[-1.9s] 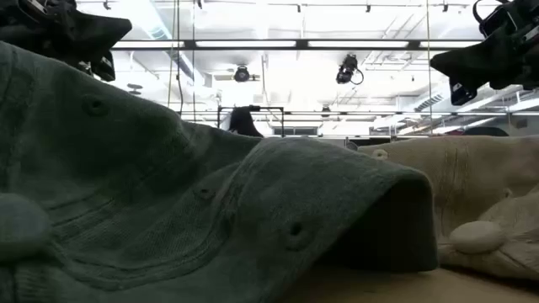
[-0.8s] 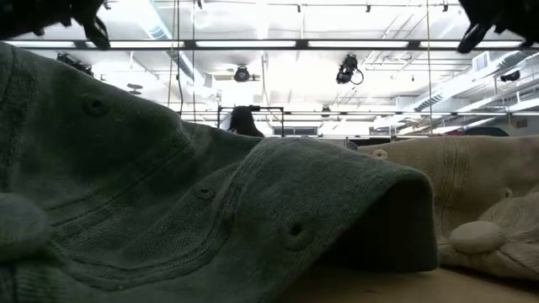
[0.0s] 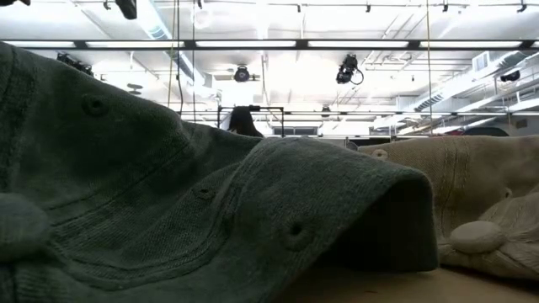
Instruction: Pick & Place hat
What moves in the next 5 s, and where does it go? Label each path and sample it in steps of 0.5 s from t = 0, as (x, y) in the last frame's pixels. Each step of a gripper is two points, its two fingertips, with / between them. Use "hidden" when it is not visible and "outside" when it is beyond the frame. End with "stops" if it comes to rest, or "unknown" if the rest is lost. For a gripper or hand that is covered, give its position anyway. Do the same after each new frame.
gray baseball cap: hidden hidden hidden hidden hidden hidden hidden hidden hidden (180, 101) (228, 95)
robot's left gripper: outside outside outside outside (205, 31)/(208, 11) (133, 87)/(139, 71) (88, 139)/(94, 136) (74, 169)/(79, 172) (64, 172)/(64, 173) (178, 90)/(178, 90) (229, 78)/(229, 78)
robot's right gripper: outside outside outside outside outside/(337, 11) stops

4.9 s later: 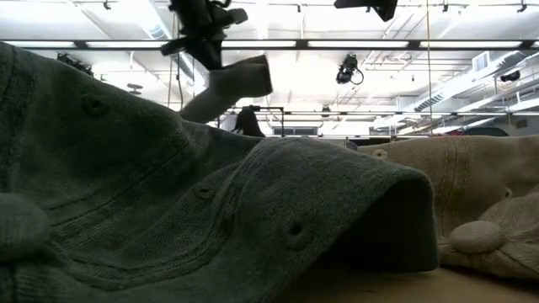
gray baseball cap: (225, 90) (243, 114) (238, 147) hidden hidden hidden hidden hidden hidden hidden hidden
robot's left gripper: (223, 78)/(223, 78) (239, 102)/(239, 102) (238, 142)/(239, 142) (223, 148)/(224, 148) (217, 154)/(221, 154) (227, 133)/(237, 132) (236, 75)/(239, 67) (223, 22)/outside (180, 48)/outside (188, 146)/(184, 122) (177, 170)/(174, 161)
robot's right gripper: outside/(334, 6) outside/(337, 10) outside/(337, 11) outside/(339, 13) outside/(339, 14) outside/(341, 17) (347, 7)/(346, 23) stops

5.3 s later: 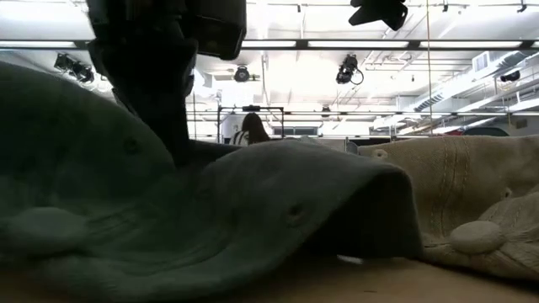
dark green baseball cap: (165, 199) (192, 77) (234, 74) (248, 88) (245, 107) (242, 121) (238, 134) (235, 144) stops
robot's left gripper: (183, 167)/(184, 166) (209, 83)/(209, 83) (220, 46)/(221, 45) (229, 80)/(229, 80) (233, 94)/(233, 94) (233, 116)/(233, 116) (227, 121)/(227, 121) (227, 131)/(227, 131) (227, 141)/(229, 141) (234, 119)/(234, 120) (235, 122)/(243, 123)

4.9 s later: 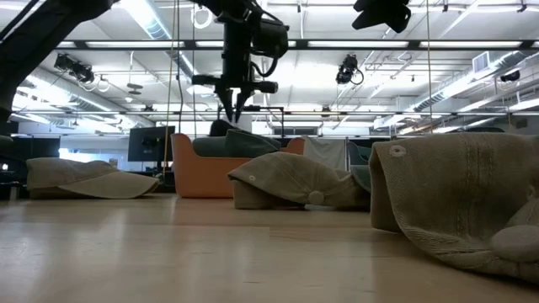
dark green baseball cap: (237, 147) (237, 149) (238, 146) (237, 135) (234, 141) (237, 159) stops
robot's left gripper: (232, 122)/(237, 123) (225, 133)/(240, 135) (232, 144)/(234, 144) (222, 118)/(224, 118) (219, 130)/(221, 130) (216, 152)/(220, 153) (205, 133)/(218, 136) (231, 91)/(244, 89) (245, 74)/(260, 69) stops
robot's right gripper: (354, 10)/(352, 27) (354, 11)/(353, 28) (355, 12)/(353, 28) (355, 12)/(354, 29) (356, 13)/(354, 29) (356, 13)/(355, 30) (356, 13)/(354, 29) (361, 12)/(358, 29) (434, 44)/(432, 62) (447, 77)/(450, 88) (458, 156)/(459, 158)

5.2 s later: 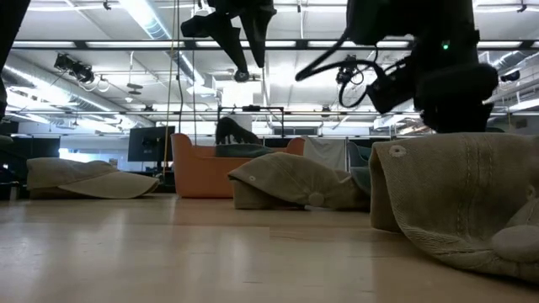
dark green baseball cap: (237, 162) (237, 162) (237, 162) (237, 162) (237, 162) (237, 162) (237, 162) (238, 163) (239, 164) (231, 164) (216, 165)
dark green baseball cap: (446, 187) (449, 154) (423, 107) (379, 78) (342, 56) (316, 53) (277, 75) (255, 107) (268, 130) (265, 133) (249, 133)
orange plastic bin: (237, 169) (237, 169) (237, 169) (237, 169) (237, 169) (237, 169) (237, 169) (237, 169) (237, 169) (229, 169) (212, 168)
beige baseball cap: (89, 179) (89, 179) (89, 179) (89, 179) (89, 179) (89, 179) (89, 179) (89, 179) (89, 179) (86, 179) (77, 179)
robot's left gripper: (245, 74)/(260, 69) (242, 72)/(256, 67) (244, 46)/(259, 38) (295, 19)/(309, 5) (296, 18)/(308, 5) (299, 15)/(301, 14) (247, 29)/(248, 29) (252, 81)/(253, 81) (278, 108)/(279, 108) (258, 116)/(261, 116) (239, 114)/(249, 115)
robot's right gripper: (458, 183)/(456, 180) (466, 154)/(465, 155) (417, 83)/(417, 83) (365, 59)/(365, 59) (334, 35)/(334, 35) (331, 29)/(331, 35) (339, 19)/(340, 34) (339, 20)/(340, 34) (340, 21)/(341, 35) stops

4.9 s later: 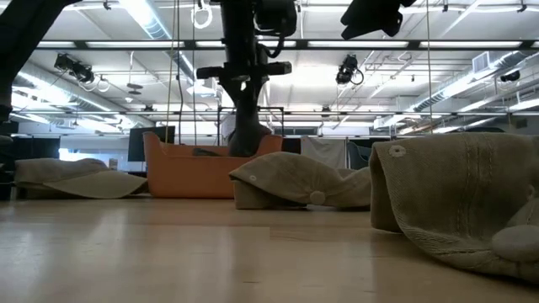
dark green baseball cap: (249, 134) (247, 129) (242, 131) (247, 131) (247, 132) (245, 132) (241, 133) (224, 142) (215, 152) (219, 154) (220, 151)
robot's left gripper: (242, 116)/(252, 116) (226, 91)/(236, 93) (228, 92)/(229, 92) (243, 89)/(244, 89) (225, 97)/(232, 98) (213, 74)/(230, 75) (256, 80)/(256, 80) (216, 111)/(216, 111) (212, 151)/(212, 151) (228, 129)/(228, 129) (248, 80)/(253, 79)
robot's right gripper: (341, 24)/(342, 37) (331, 15)/(332, 29) (316, 47)/(316, 48) (301, 63)/(301, 63) (299, 60)/(299, 61) (301, 62)/(301, 63) (300, 61)/(300, 61) (304, 66)/(304, 66) (303, 66)/(303, 66) (303, 66)/(303, 66) (326, 31)/(326, 31)

